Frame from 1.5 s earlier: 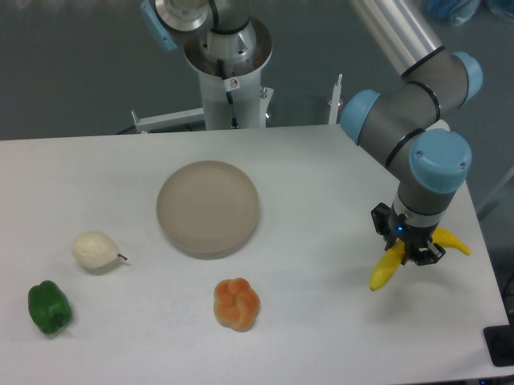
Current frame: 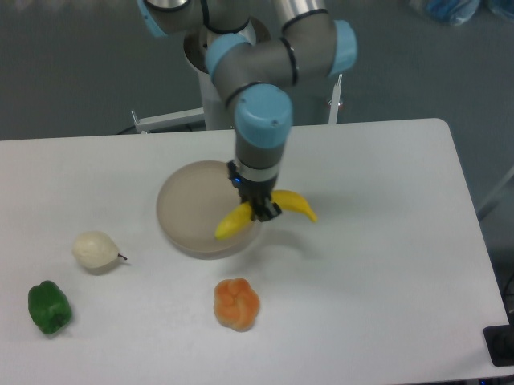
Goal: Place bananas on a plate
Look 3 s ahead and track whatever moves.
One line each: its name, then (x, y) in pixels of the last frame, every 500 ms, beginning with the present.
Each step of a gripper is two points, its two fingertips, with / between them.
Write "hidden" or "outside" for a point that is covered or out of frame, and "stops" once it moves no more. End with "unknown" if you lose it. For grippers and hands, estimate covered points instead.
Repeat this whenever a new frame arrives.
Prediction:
yellow banana: (263, 209) (222, 194) (203, 192) (199, 190) (193, 184) stops
gripper: (259, 215)/(255, 210) (202, 194)/(199, 190) (193, 192)/(190, 187) (198, 205)/(184, 182) (259, 218)/(231, 188) (374, 260)/(339, 228) (420, 280)/(386, 246)

